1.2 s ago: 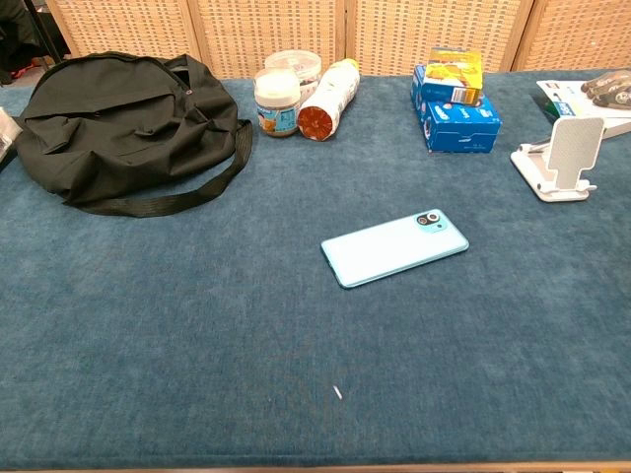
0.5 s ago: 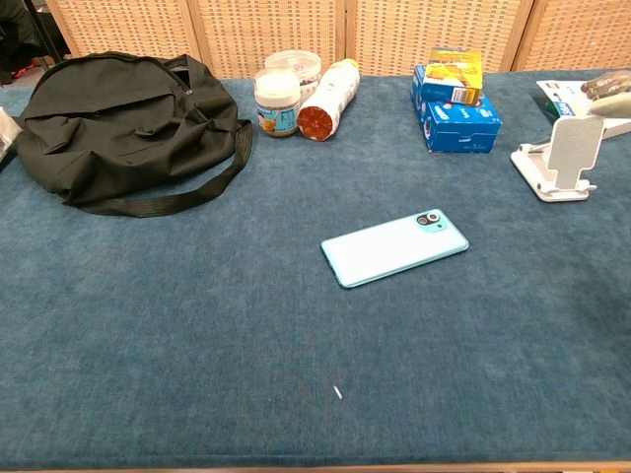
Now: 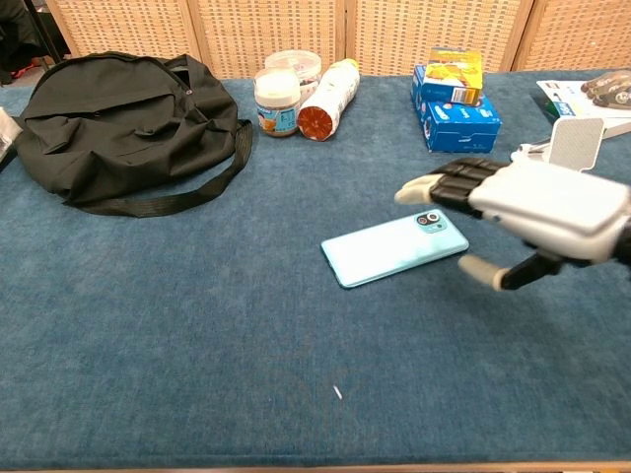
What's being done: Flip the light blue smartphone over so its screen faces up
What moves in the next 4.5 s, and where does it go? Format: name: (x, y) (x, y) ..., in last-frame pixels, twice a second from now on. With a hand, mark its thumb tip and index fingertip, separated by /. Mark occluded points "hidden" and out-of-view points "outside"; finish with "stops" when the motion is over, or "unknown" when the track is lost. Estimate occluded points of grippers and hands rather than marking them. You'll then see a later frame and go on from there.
light blue smartphone: (394, 248) (394, 248) (392, 247) (387, 244) (385, 242) (385, 242) (374, 226) (353, 209) (345, 210) (345, 213)
five-fingered robot hand: (460, 260)/(396, 199) (420, 273)/(358, 210) (413, 263)/(353, 212) (415, 263)/(355, 220) (418, 264)/(361, 221) (409, 262)/(357, 220) (392, 231)/(353, 206) (370, 198)/(340, 180) (361, 185)/(327, 149) (475, 175)/(435, 77)

